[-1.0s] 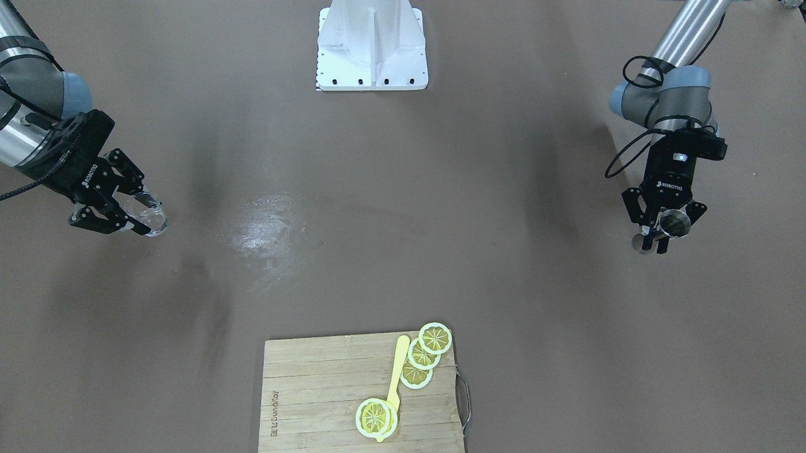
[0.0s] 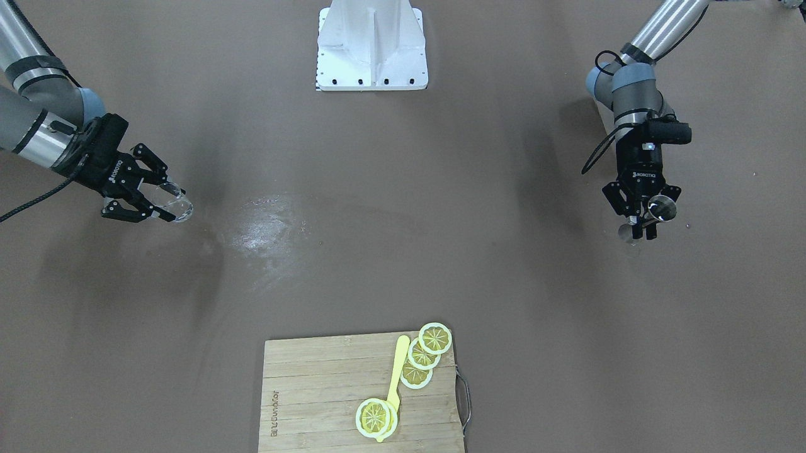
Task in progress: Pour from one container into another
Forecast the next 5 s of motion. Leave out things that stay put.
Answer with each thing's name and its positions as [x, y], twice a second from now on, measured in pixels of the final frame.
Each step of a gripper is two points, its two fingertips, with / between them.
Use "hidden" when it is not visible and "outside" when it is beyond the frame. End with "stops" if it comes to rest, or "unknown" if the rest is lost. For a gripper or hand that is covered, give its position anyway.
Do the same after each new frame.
small clear glass: [174, 204] [190, 194] [207, 183] [224, 173] stops
metal jigger: [646, 219] [641, 207] [636, 194] [631, 182] [625, 182] [620, 182] stops
robot's left gripper: [650, 240]/[639, 239] [647, 242]/[636, 242] [653, 225]/[643, 226] [640, 200]/[630, 202] [631, 197]/[622, 199] [626, 199]/[617, 200] [628, 197]/[609, 199] [636, 189]/[597, 193] [656, 173]/[614, 179] [672, 150]/[628, 154] [670, 158]/[622, 164]
robot's right gripper: [186, 195]/[177, 216] [226, 175]/[221, 195] [230, 168]/[225, 187] [231, 165]/[227, 184] [231, 165]/[227, 184] [227, 166]/[222, 190] [220, 163]/[211, 199] [212, 161]/[202, 197] [180, 163]/[167, 200] [118, 195]/[89, 236] [73, 223]/[31, 263]

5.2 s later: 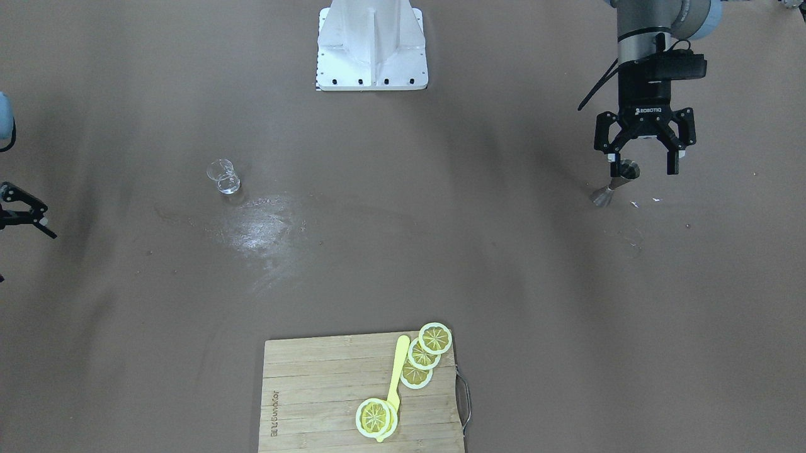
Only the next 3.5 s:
robot's left gripper: [671, 176]/[618, 179] [684, 234]/[630, 228] [778, 241]/[733, 246] outside/[791, 229] outside/[794, 193] outside/[792, 173] outside/[792, 167] outside/[794, 165]
robot's right gripper: [53, 235]/[5, 274] [2, 247]/outside outside outside outside outside stops

